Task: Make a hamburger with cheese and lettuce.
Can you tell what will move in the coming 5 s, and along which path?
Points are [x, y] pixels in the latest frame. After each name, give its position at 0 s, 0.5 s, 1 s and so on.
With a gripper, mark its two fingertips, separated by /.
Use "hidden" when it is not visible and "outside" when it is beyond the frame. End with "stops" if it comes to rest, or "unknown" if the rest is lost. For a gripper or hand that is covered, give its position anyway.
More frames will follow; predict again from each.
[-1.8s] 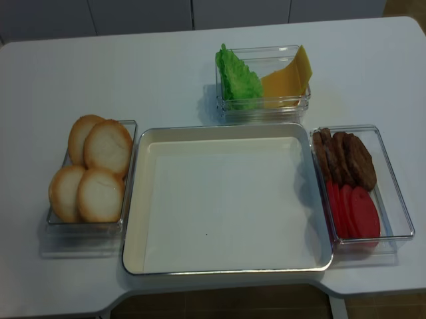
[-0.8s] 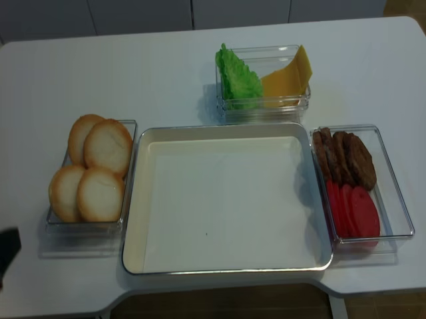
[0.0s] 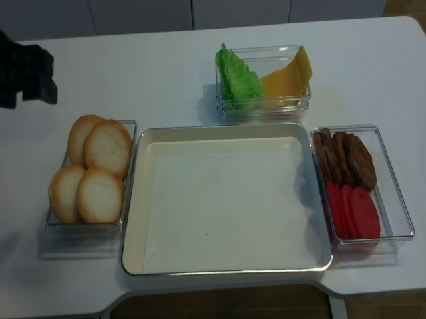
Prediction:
black robot gripper: [55, 103]/[13, 108] [63, 109]/[33, 109] [71, 114]/[52, 110] [78, 118]/[60, 116] [85, 123]/[68, 122] [91, 126]/[75, 128] [93, 127]/[79, 130] [93, 122]/[78, 124] [92, 115]/[77, 117] [94, 125]/[80, 128] [91, 124]/[81, 126]

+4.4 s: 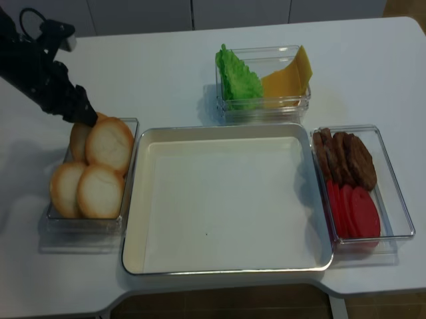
toasted bun slice: [91, 140] [91, 138] [92, 137] [90, 132] [85, 122] [79, 108] [99, 105] [135, 111] [170, 117] [206, 137] [242, 167]
black robot gripper: [95, 126]/[80, 128] [91, 124]/[81, 126] [88, 122]/[82, 124] [83, 116]/[79, 117] [75, 104]/[71, 105] [67, 89]/[63, 90] [86, 86]/[82, 87] [122, 90]/[117, 91] [157, 94]/[152, 95] [193, 115]/[189, 116] [230, 148]/[226, 149]

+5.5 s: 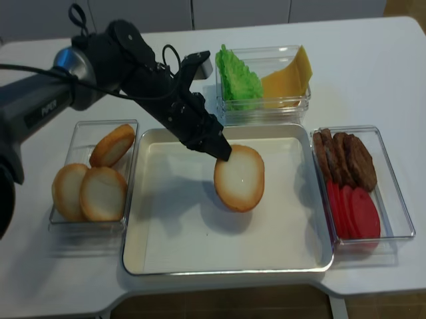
toasted bun slice: [239, 178] [236, 185] [235, 187] [234, 189] stops
black robot gripper: [228, 159]/[224, 161] [225, 166]/[221, 167] [224, 170]/[220, 171] [223, 172]/[219, 173] [227, 172]/[216, 171] [216, 153]/[200, 149] [168, 134]/[152, 131] [111, 119]/[95, 116] [41, 173]/[25, 176] outside outside

